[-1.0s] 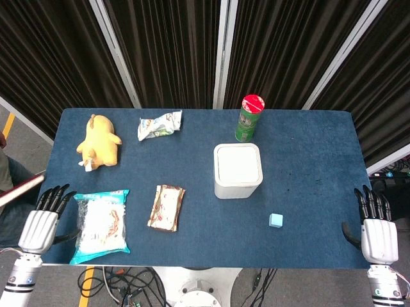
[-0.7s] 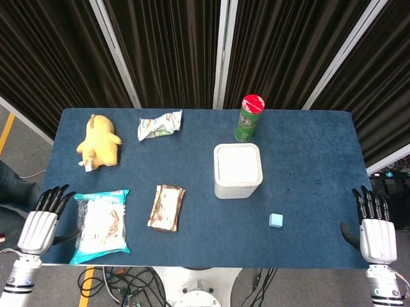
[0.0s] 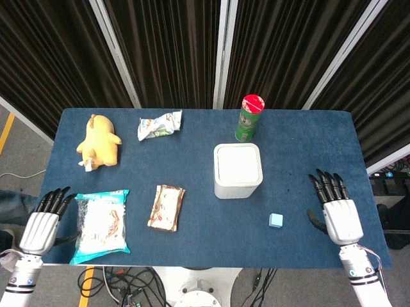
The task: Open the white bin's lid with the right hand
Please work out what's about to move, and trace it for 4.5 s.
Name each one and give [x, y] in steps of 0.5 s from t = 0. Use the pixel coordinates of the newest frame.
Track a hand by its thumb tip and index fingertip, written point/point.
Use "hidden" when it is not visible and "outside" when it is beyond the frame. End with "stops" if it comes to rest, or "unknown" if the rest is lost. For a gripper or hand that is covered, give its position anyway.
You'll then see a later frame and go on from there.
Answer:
white bin lid: [238, 164] [238, 164] [238, 164] [238, 146] stops
light blue cube: [276, 221] [276, 221] [276, 221] [276, 221] [276, 221] [276, 221] [276, 217] [274, 197] [242, 174] [235, 181]
right robot hand: [309, 209]/[309, 175] [258, 199]/[246, 166] [247, 200]/[235, 169] [267, 202]/[260, 170] [281, 219]/[273, 187] [282, 228]/[271, 201] [278, 225]/[271, 208] [274, 204]/[269, 184] [246, 181]/[241, 141] [305, 214]/[313, 174]

